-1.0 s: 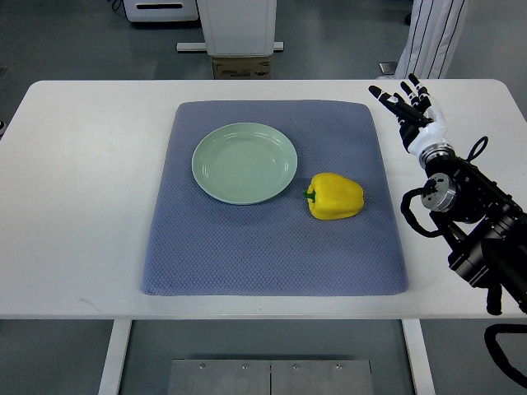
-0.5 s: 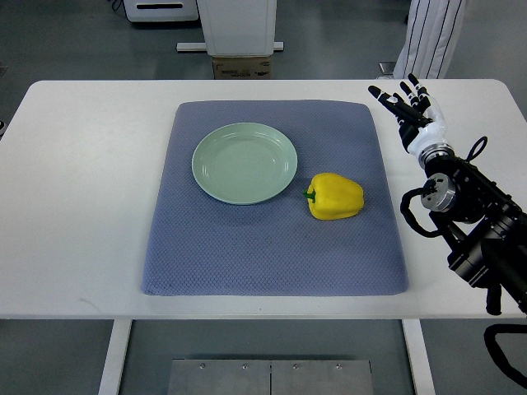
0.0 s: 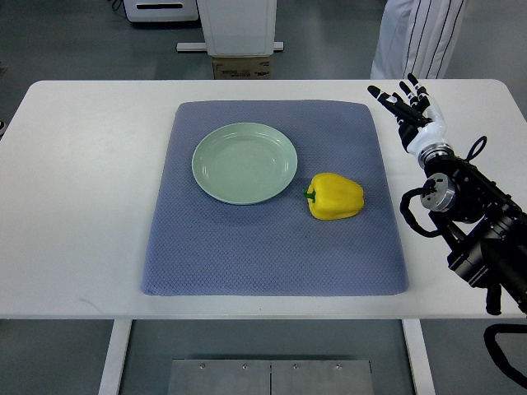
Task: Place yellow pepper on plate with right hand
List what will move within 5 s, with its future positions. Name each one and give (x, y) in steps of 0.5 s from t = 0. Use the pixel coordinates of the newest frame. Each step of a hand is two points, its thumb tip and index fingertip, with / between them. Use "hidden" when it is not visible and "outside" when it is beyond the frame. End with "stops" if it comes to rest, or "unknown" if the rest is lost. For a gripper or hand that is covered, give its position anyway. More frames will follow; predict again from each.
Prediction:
yellow bell pepper: (334, 197) (334, 197) (334, 197) (334, 197) (334, 197) (334, 197) (334, 197) (334, 197) (324, 180) (307, 155) (289, 130)
right robot hand: (369, 88)/(409, 75) (368, 88)/(408, 75) (368, 87)/(408, 74) (357, 93)/(394, 64) (351, 116)/(378, 61) (343, 170)/(345, 95) (337, 198)/(329, 122) (332, 219)/(317, 148) (318, 209)/(302, 144) (300, 180)/(287, 124) (280, 152)/(271, 104)

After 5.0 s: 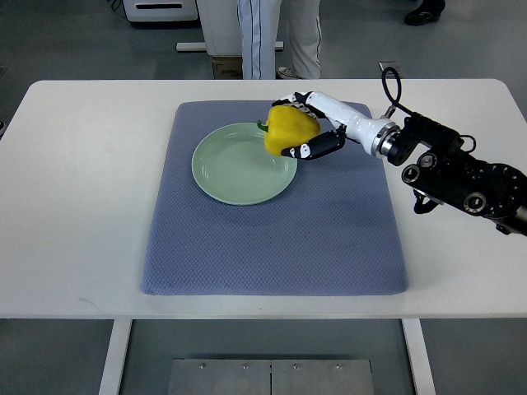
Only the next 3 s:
yellow bell pepper: (291, 130) (243, 128) (244, 142) (247, 157) (249, 164) stops
right robot hand: (282, 152)/(273, 105) (234, 150)/(223, 103) (236, 164)/(223, 118) (239, 178)/(225, 133) (244, 185)/(229, 130) (246, 169)/(239, 97) (245, 144)/(249, 71)

